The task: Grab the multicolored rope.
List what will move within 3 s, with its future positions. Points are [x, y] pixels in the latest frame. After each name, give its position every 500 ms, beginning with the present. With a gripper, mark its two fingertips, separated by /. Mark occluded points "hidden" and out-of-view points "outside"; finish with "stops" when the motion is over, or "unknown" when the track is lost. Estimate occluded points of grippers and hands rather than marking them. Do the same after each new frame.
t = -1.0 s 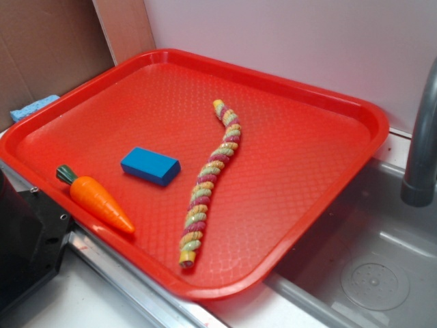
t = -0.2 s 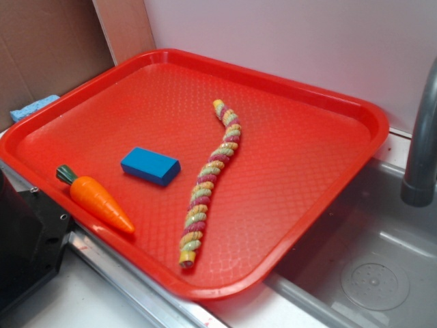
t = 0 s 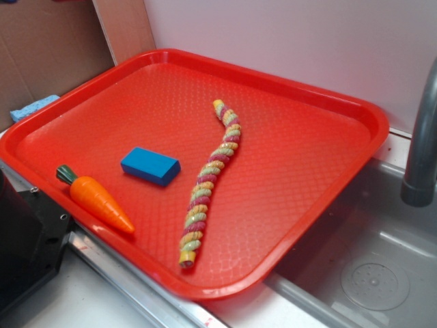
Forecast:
multicolored twisted rope: [208, 178] [208, 178] [208, 178] [208, 179] [207, 180] [179, 172] [130, 105]
robot's right gripper: [21, 3]/[79, 0] [103, 54]/[165, 48] [170, 107]/[226, 105] [202, 145]/[254, 144] [223, 143]/[257, 141] [206, 136]/[227, 137] [164, 57]/[183, 58]

